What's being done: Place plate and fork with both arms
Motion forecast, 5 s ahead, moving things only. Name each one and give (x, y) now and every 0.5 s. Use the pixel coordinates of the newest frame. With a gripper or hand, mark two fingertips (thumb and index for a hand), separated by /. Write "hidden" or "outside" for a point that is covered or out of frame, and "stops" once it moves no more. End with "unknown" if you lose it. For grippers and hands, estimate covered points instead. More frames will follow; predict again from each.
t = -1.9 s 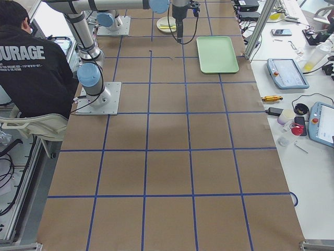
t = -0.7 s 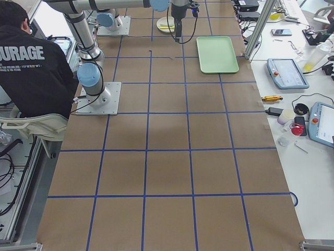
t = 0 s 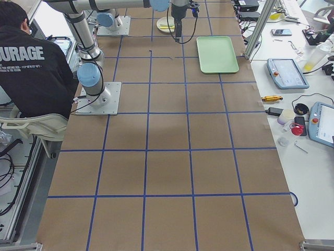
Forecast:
white round plate: (168, 25) (168, 25) (168, 25) (168, 25) (168, 25) (168, 25) (171, 25) (182, 26) (194, 26) (202, 33) (209, 42)
yellow plastic fork: (169, 27) (169, 27) (169, 27) (169, 27) (169, 27) (169, 27) (171, 27) (183, 29) (194, 30) (202, 37) (208, 46)
pale green spoon: (168, 25) (168, 25) (168, 25) (168, 25) (168, 25) (168, 25) (171, 25) (182, 26) (193, 27) (201, 34) (207, 43)
robot's left gripper: outside outside outside (172, 2)/(175, 7) (169, 11)/(170, 16) (167, 15)/(168, 19) (168, 17)/(168, 18) (175, 15)/(175, 15) (188, 18)/(189, 18) (205, 29)/(205, 29) (212, 40)/(212, 40)

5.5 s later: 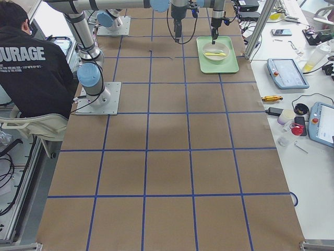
robot's left gripper: (213, 43)/(213, 43) (207, 32)/(208, 36) (191, 12)/(192, 18) outside/(181, 3) outside outside stops
robot's right gripper: (176, 33)/(177, 42) (176, 33)/(177, 42) (176, 33)/(177, 42) (176, 33)/(177, 42) (176, 33)/(177, 42) (181, 32)/(183, 41) (194, 29)/(196, 38) (206, 33)/(207, 42) (214, 41)/(214, 48) (214, 46)/(214, 53) (212, 50)/(211, 55)

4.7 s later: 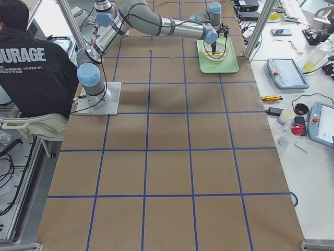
yellow plastic fork: (215, 54) (215, 54) (215, 54) (215, 54) (215, 54) (215, 54) (215, 54) (215, 56) (216, 61) (217, 65) (217, 66)
person's right hand: outside outside (38, 47)/(45, 44) (36, 51)/(43, 46) (35, 51)/(42, 47) (34, 52)/(40, 48) stops
robot's right gripper: (213, 48)/(213, 54) (211, 51)/(211, 56) (211, 51)/(210, 56) (211, 52)/(211, 56) (211, 53)/(211, 57) (211, 54)/(211, 57) (210, 55)/(210, 57) (211, 54)/(211, 56) (214, 59)/(214, 61) (212, 66)/(212, 68) (212, 67)/(212, 69)

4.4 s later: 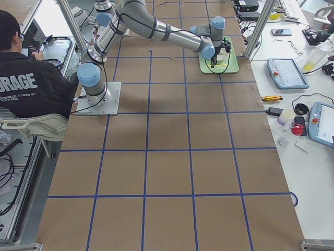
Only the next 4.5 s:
person's right hand: (33, 53)/(40, 50) (34, 53)/(41, 50) (34, 53)/(41, 50) (34, 53)/(41, 50) (35, 53)/(42, 50) (36, 53)/(43, 50) (37, 52)/(44, 49) (37, 48)/(44, 45) (38, 44)/(45, 41) (38, 41)/(45, 38)
robot's right gripper: (212, 66)/(212, 68) (212, 67)/(212, 69) (211, 63)/(212, 68) (199, 55)/(201, 64) (176, 49)/(176, 59) (174, 37)/(175, 46) (178, 33)/(179, 43) stops

